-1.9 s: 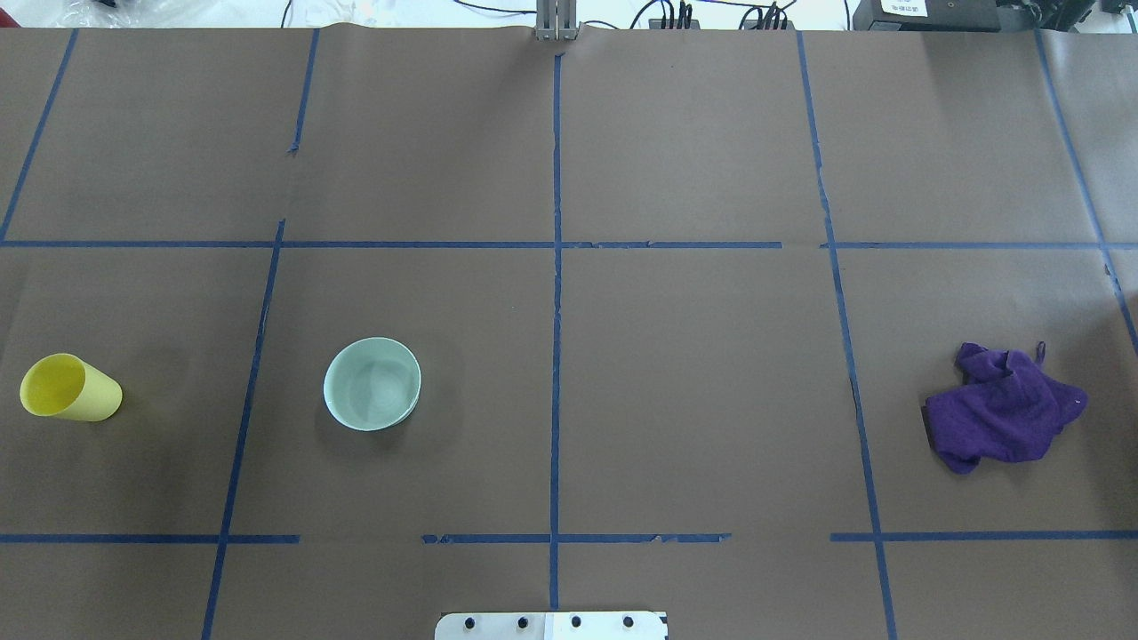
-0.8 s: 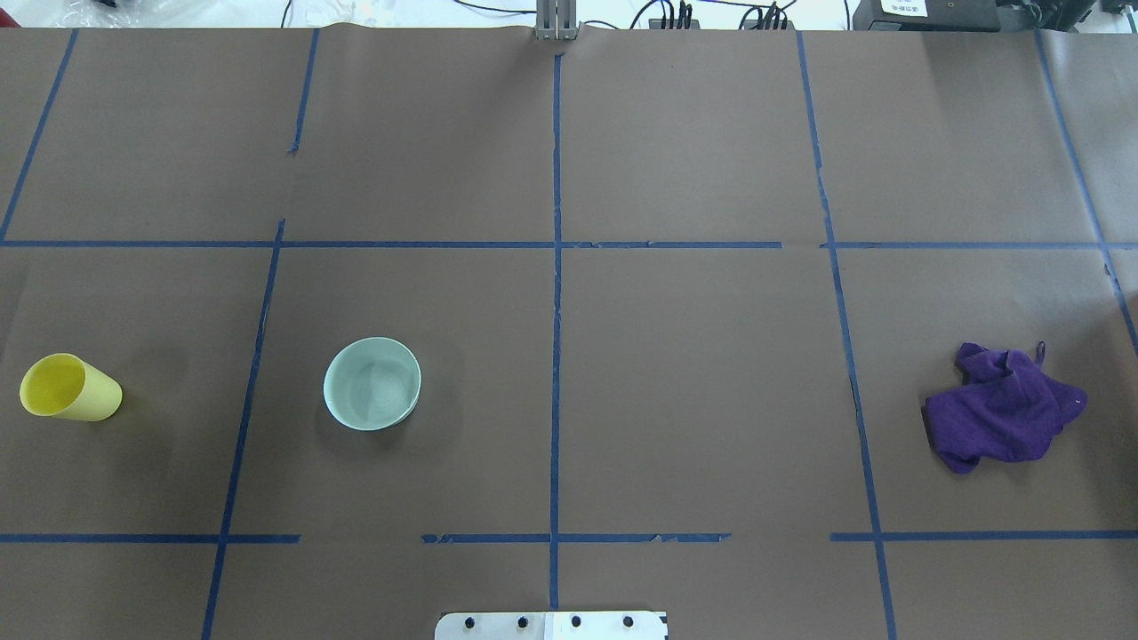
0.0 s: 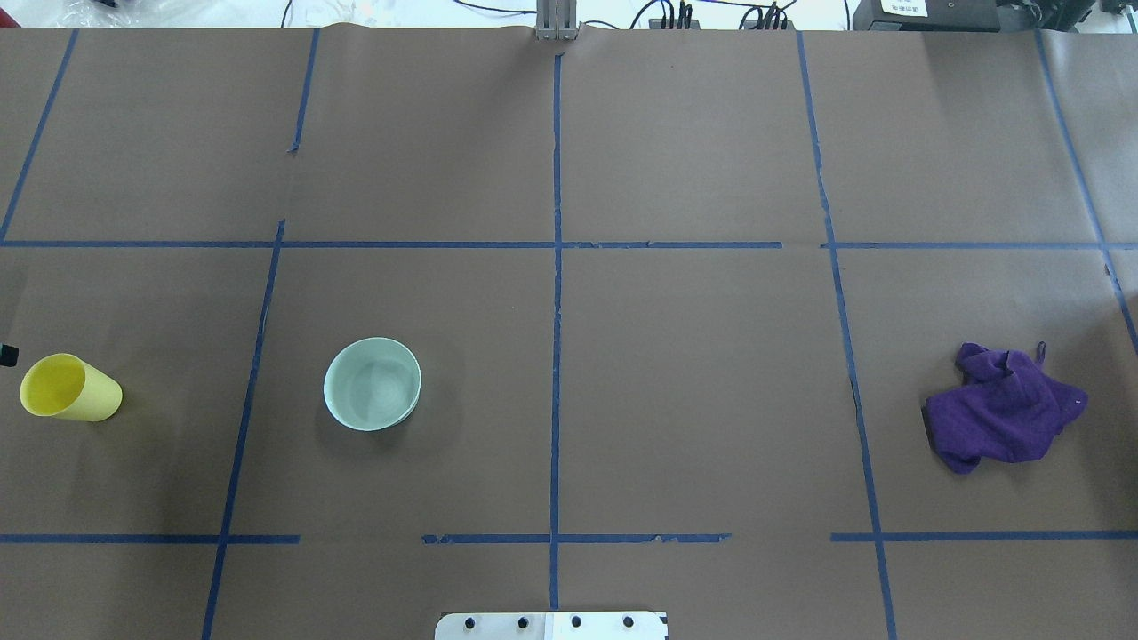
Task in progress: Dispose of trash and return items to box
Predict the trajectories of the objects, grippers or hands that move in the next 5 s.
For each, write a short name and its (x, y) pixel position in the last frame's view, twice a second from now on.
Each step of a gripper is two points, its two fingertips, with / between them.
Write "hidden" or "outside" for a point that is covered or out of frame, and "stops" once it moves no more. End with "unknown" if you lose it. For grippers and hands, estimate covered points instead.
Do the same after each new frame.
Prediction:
yellow cup: (71, 388) (71, 388) (71, 388) (71, 388) (70, 380) (56, 366) (38, 322) (12, 267) hidden hidden hidden
robot's left gripper: outside/(15, 359) outside/(49, 375) (2, 393)/(64, 388) (30, 389)/(68, 386) (50, 382)/(55, 382) (28, 365)/(31, 364) (18, 341)/(21, 341) outside outside outside outside
robot's right gripper: outside outside outside outside outside outside outside (1095, 322)/outside (1026, 356)/(1087, 348) (1002, 385)/(1061, 373) (1000, 403)/(1058, 391)

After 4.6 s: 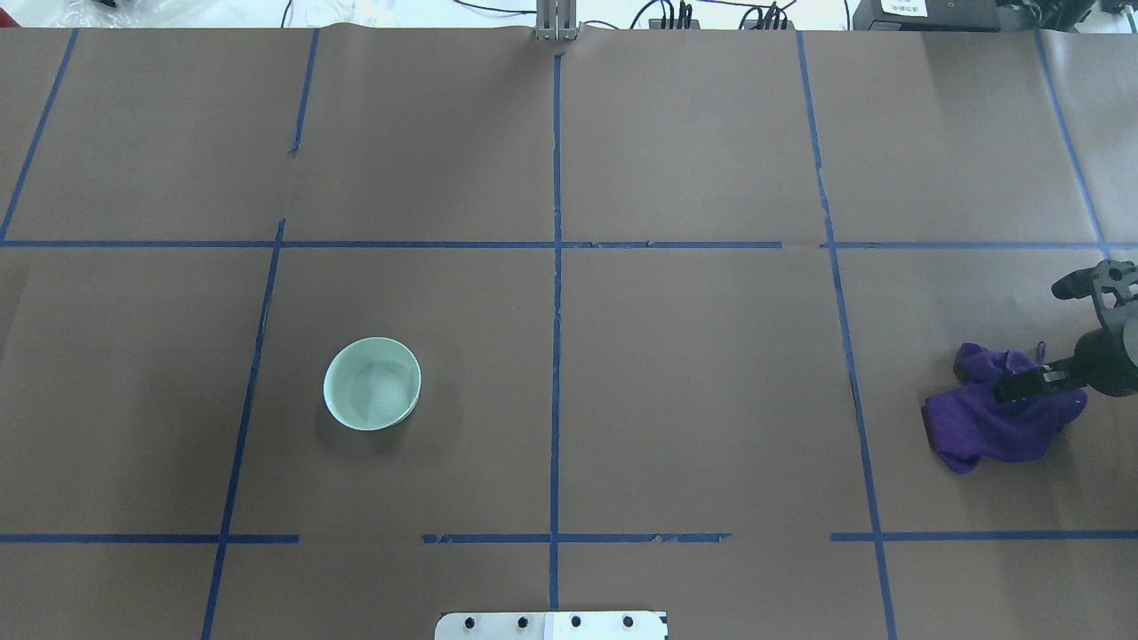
purple cloth: (1001, 409) (1003, 408) (1004, 407) (1031, 383) (1073, 349) (1115, 315) hidden hidden hidden hidden hidden
robot's left gripper: outside outside outside outside outside outside outside outside outside outside (30, 280)/(95, 277)
robot's right gripper: (999, 392)/(1059, 380) (1005, 404)/(1050, 394) (1028, 401)/(1032, 400) (1058, 369)/(1063, 368) (1134, 319)/outside outside outside outside outside outside outside

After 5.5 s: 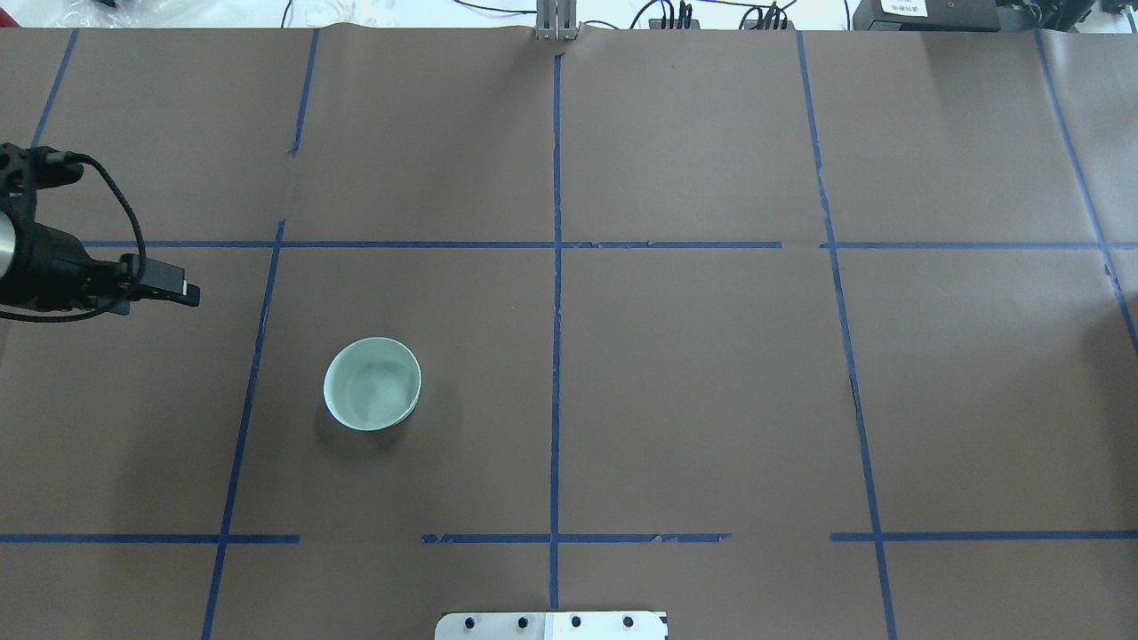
pale green bowl: (372, 384) (372, 384) (371, 384) (369, 384) (367, 384) (349, 354) (321, 306) (266, 258) (176, 210) (49, 180) hidden
robot's left gripper: (127, 302)/(192, 295) (202, 338)/(267, 326) (273, 359)/(338, 346) (296, 385)/(360, 374) (314, 394)/(354, 387) (334, 393)/(336, 393) (301, 342)/(304, 341) (236, 264)/(239, 263) (146, 214)/(149, 214) (17, 178)/(19, 178) outside

